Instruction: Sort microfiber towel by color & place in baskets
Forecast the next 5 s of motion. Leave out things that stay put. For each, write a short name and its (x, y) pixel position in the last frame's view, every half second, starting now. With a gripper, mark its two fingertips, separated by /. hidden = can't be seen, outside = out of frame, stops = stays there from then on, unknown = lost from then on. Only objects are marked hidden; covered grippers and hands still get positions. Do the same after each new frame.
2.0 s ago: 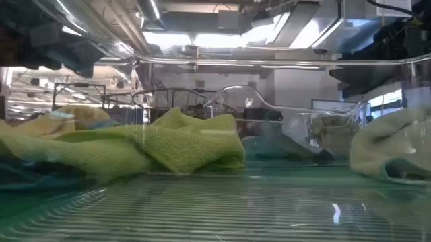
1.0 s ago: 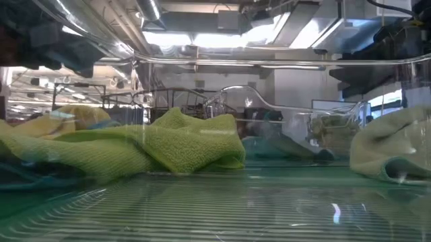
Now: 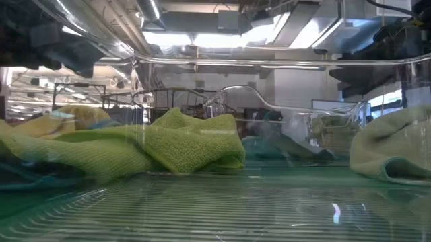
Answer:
yellow towel: (57, 125) (57, 125) (57, 125) (57, 125) (57, 125) (57, 125) (57, 125) (56, 119) (86, 93) (162, 47) (175, 36)
left gripper: (91, 77)/(106, 55) (86, 72)/(101, 51) (107, 57)/(119, 45) (126, 46)/(135, 43) (112, 63)/(127, 58) (110, 93)/(121, 87) (95, 116)/(102, 114) (89, 109)/(96, 107) (96, 95)/(103, 93) outside outside

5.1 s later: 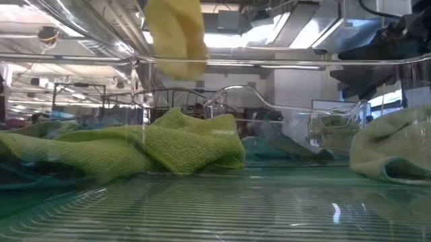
yellow towel: (177, 34) (169, 88) (183, 118) (181, 130) (178, 136) stops
left gripper: outside (183, 39)/(188, 38) (192, 91)/(197, 90) (190, 108)/(195, 108) stops
right gripper: (330, 73)/(338, 54) (331, 69)/(340, 50) (338, 52)/(352, 31) (355, 41)/(372, 17) (382, 28)/(401, 10) (390, 66)/(413, 51) (399, 103)/(426, 93) (401, 125)/(427, 118) (400, 133)/(422, 129) (398, 134)/(416, 131) (395, 137)/(410, 134)

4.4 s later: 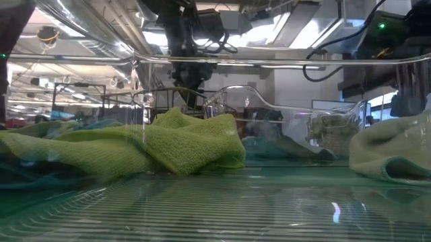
pale green towel with teal trim: (397, 150) (398, 152) (398, 153) (398, 155) (402, 153) (384, 118) (338, 37) (327, 15) (290, 7) (250, 20) (230, 39)
left gripper: (189, 109)/(194, 108) (189, 109)/(194, 108) (189, 109)/(194, 108) (189, 109)/(195, 108) (189, 109)/(195, 108) (190, 77)/(195, 75) (185, 33)/(191, 30) (182, 21)/(187, 17) stops
right gripper: (399, 133)/(418, 130) (396, 136)/(411, 134) (393, 139)/(405, 137) (391, 143)/(399, 140) (394, 140)/(401, 138) (370, 70)/(376, 69) outside outside outside outside outside

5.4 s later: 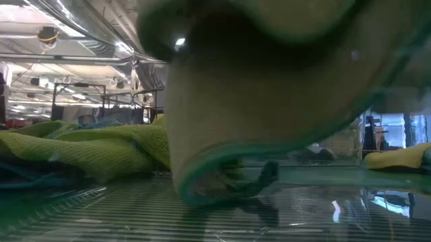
pale green towel with teal trim: (276, 74) (286, 124) (286, 124) (282, 123) (279, 131) stops
left gripper: (182, 20)/(187, 16) (182, 20)/(188, 15) (182, 20)/(188, 15) (182, 20)/(188, 15) (182, 20)/(188, 15) (182, 20)/(187, 16) (178, 23)/(183, 19) (172, 24)/(178, 20) (170, 11)/(176, 8) outside (92, 83)/(100, 81)
right gripper: outside (286, 44)/(300, 37) (292, 44)/(306, 38) (288, 26)/(302, 20) (275, 52)/(303, 44) (260, 57)/(317, 43) (261, 54)/(320, 40) outside outside outside outside

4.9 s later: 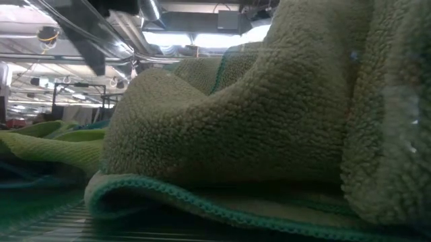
blue towel: (47, 160) (47, 160) (47, 160) (47, 161) (62, 136) (99, 74) (158, 22) (215, 7) (249, 28) hidden hidden
lime green towel: (131, 147) (131, 147) (131, 147) (131, 147) (127, 150) (119, 155) (114, 158) stops
left gripper: (98, 76)/(105, 74) (65, 113)/(81, 111) (44, 138)/(66, 137) (44, 145)/(63, 144) (48, 148)/(59, 147) outside outside outside outside outside outside

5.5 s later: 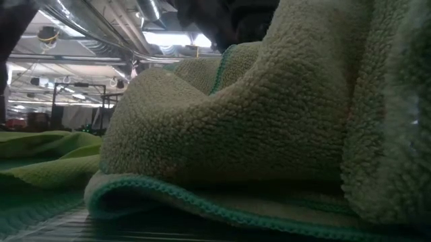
left gripper: (246, 77)/(259, 74) (244, 74)/(262, 71) (242, 71)/(264, 67) outside outside outside (209, 29)/(217, 18) (218, 31)/(224, 18) (213, 28)/(220, 17) (199, 18)/(205, 12) outside

